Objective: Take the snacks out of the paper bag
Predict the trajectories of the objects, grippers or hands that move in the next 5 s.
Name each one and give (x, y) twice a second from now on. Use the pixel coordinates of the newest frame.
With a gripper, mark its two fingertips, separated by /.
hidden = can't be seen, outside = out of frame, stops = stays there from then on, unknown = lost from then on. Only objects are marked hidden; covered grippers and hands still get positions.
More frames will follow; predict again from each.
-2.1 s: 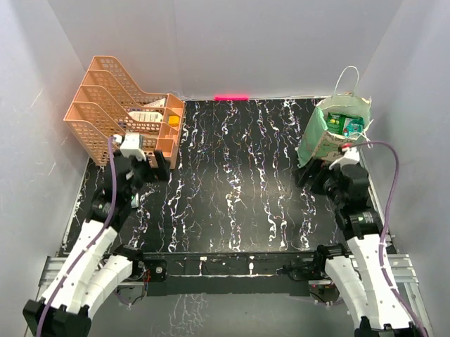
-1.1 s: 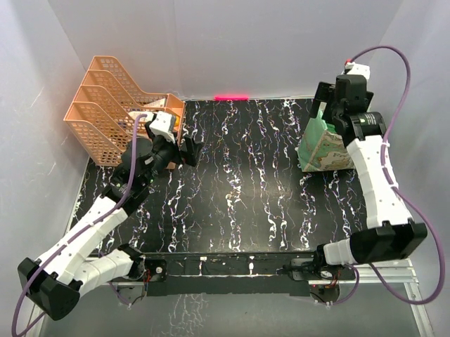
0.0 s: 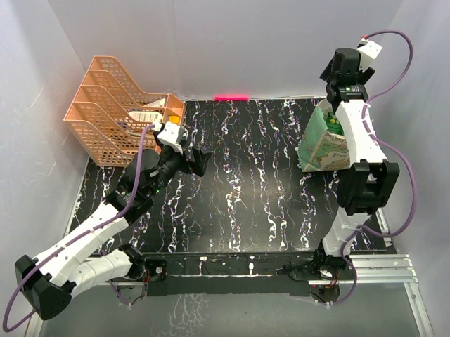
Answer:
green paper bag: (333, 134) (333, 134) (329, 141) (312, 147) (297, 150) stops
teal snack packet: hidden hidden (338, 133) hidden hidden hidden hidden (290, 138) stops
yellow-green candy packet: (340, 126) (340, 126) (336, 129) hidden hidden hidden hidden (284, 143) stops
robot's left gripper: (186, 140)/(211, 150) (185, 139)/(211, 150) (187, 141)/(212, 151) (189, 142)/(214, 152) (188, 142)/(213, 151) (189, 155)/(213, 160) (197, 145)/(220, 148) (230, 140)/(249, 141) (257, 133)/(271, 128) (273, 130)/(280, 126) (277, 125)/(277, 125)
robot's right gripper: (333, 74)/(350, 85) (327, 82)/(328, 83) (313, 90)/(315, 91) (275, 129)/(277, 129) (240, 152)/(241, 152) (235, 147)/(259, 145) (272, 145)/(301, 146) (309, 121)/(341, 128) (341, 110)/(364, 122) (330, 109)/(347, 117) (325, 114)/(343, 121)

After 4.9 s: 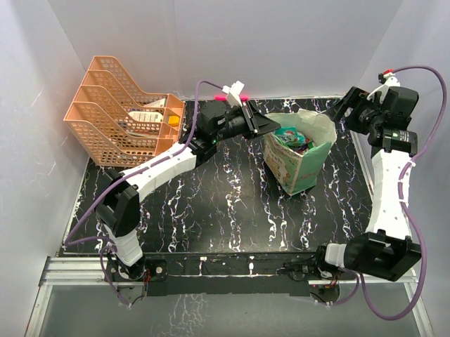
green paper bag: (298, 150) (289, 150) (255, 151) (259, 151) (259, 151) (259, 151) (252, 149) (229, 142) (222, 139) (229, 156) (229, 166)
teal snack packet: (290, 138) (284, 137) (258, 140) (263, 141) (263, 141) (263, 141) (257, 140) (241, 135) (236, 133) (242, 150) (244, 162)
yellow-green candy packet: (284, 143) (275, 141) (246, 142) (250, 142) (250, 142) (250, 142) (245, 139) (228, 135) (222, 133) (231, 146) (232, 154)
robot's left gripper: (278, 126)/(279, 125) (253, 120)/(253, 120) (216, 110)/(216, 109) (217, 111)/(221, 105) (222, 112)/(222, 111) (229, 112)/(230, 112) (227, 105)/(227, 105) (219, 85)/(219, 85) (219, 83)/(219, 83) (238, 115)/(238, 115) (238, 130)/(238, 130)
robot's right gripper: (327, 111)/(345, 118) (311, 125)/(330, 129) (289, 140)/(304, 142) (289, 140)/(304, 143) (293, 136)/(310, 139) (294, 132)/(312, 136) (294, 126)/(314, 132) (261, 141)/(275, 144) (233, 163)/(243, 164) (241, 182)/(252, 184) (256, 178)/(274, 179)

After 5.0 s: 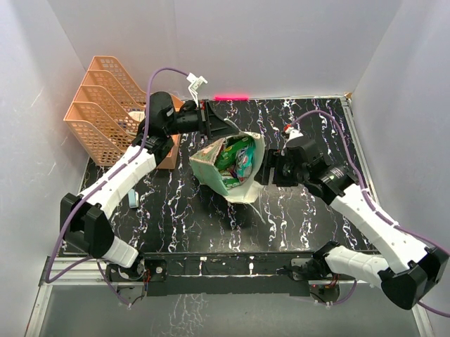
green paper bag: (229, 166) (229, 167) (230, 168) (231, 170) (231, 171) (231, 171) (230, 169) (226, 159) (227, 156) (227, 156) (229, 159)
teal snack packet: (244, 162) (244, 163) (244, 165) (244, 169) (244, 170) (244, 169) (243, 168) (243, 158) (265, 143) hidden hidden
robot's right gripper: (255, 178)/(273, 178) (236, 174)/(250, 174) (239, 158)/(251, 162) (241, 162)/(253, 167) (243, 163)/(254, 170) (245, 166)/(257, 173) (249, 166)/(250, 167) (237, 165)/(238, 165) (274, 147)/(275, 147) (314, 142)/(316, 143) (351, 159)/(352, 159)

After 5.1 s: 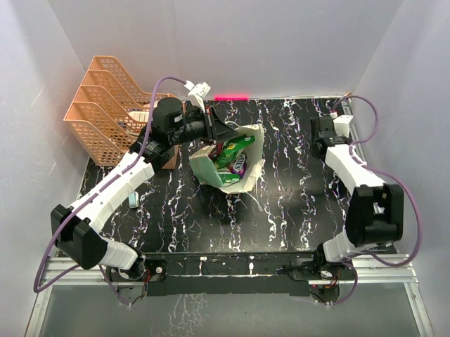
yellow-green candy packet: (233, 151) (235, 153) (236, 155) (236, 156) (236, 157) (236, 159) (235, 161) (235, 162) (237, 162) (255, 158) (292, 147)
robot's right gripper: (345, 161)/(347, 161) (315, 154)/(316, 154) (287, 152)/(307, 155) (274, 163)/(290, 168) (232, 172)/(248, 176) (236, 157)/(248, 168) (232, 151)/(244, 163) (235, 157)/(241, 164) (239, 161)/(240, 162) (256, 161)/(258, 161) (305, 131)/(307, 131)

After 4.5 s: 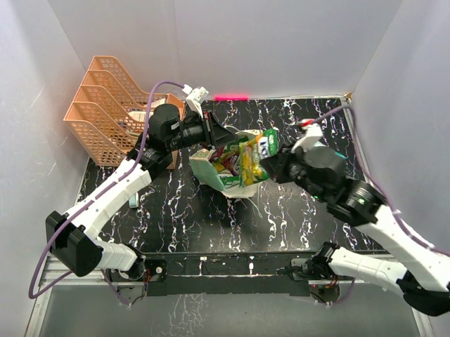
yellow-green candy packet: (257, 157) (295, 146) (332, 136) (328, 143) (324, 151) (322, 154) (321, 152) (320, 152) stops
robot's right gripper: (261, 160)/(263, 160) (305, 129)/(308, 129) (334, 136)/(335, 137) (334, 137)/(335, 138) (331, 160)/(331, 161) (330, 158)/(330, 160) (328, 154)/(328, 155) (330, 154)/(332, 162) (327, 166)/(335, 175) (269, 157)/(279, 156) (230, 162)/(240, 164)

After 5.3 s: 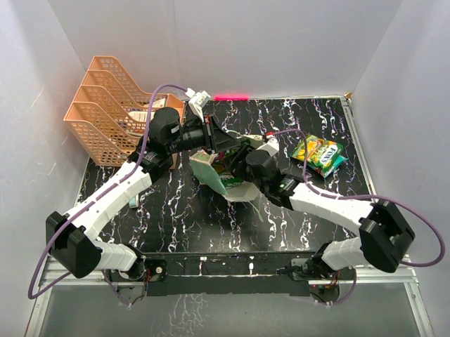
green candy packet: (233, 152) (233, 154) hidden hidden hidden hidden (236, 154) (259, 148) (305, 121) (321, 133) (320, 131)
robot's left gripper: (240, 142)/(240, 142) (240, 142)/(241, 143) (239, 144)/(240, 144) (238, 144)/(239, 144) (238, 144)/(239, 145) (238, 144)/(238, 145) (232, 142)/(233, 142) (228, 140)/(229, 140) (225, 141)/(226, 141) stops
robot's right gripper: (225, 159)/(236, 165) (229, 151)/(235, 156) (229, 151)/(236, 157) (236, 157)/(244, 164) (235, 151)/(246, 159) (236, 153)/(237, 154) (238, 147)/(239, 148) (259, 142)/(261, 142) (304, 118)/(305, 119) (327, 124)/(328, 125) (327, 125)/(328, 125)

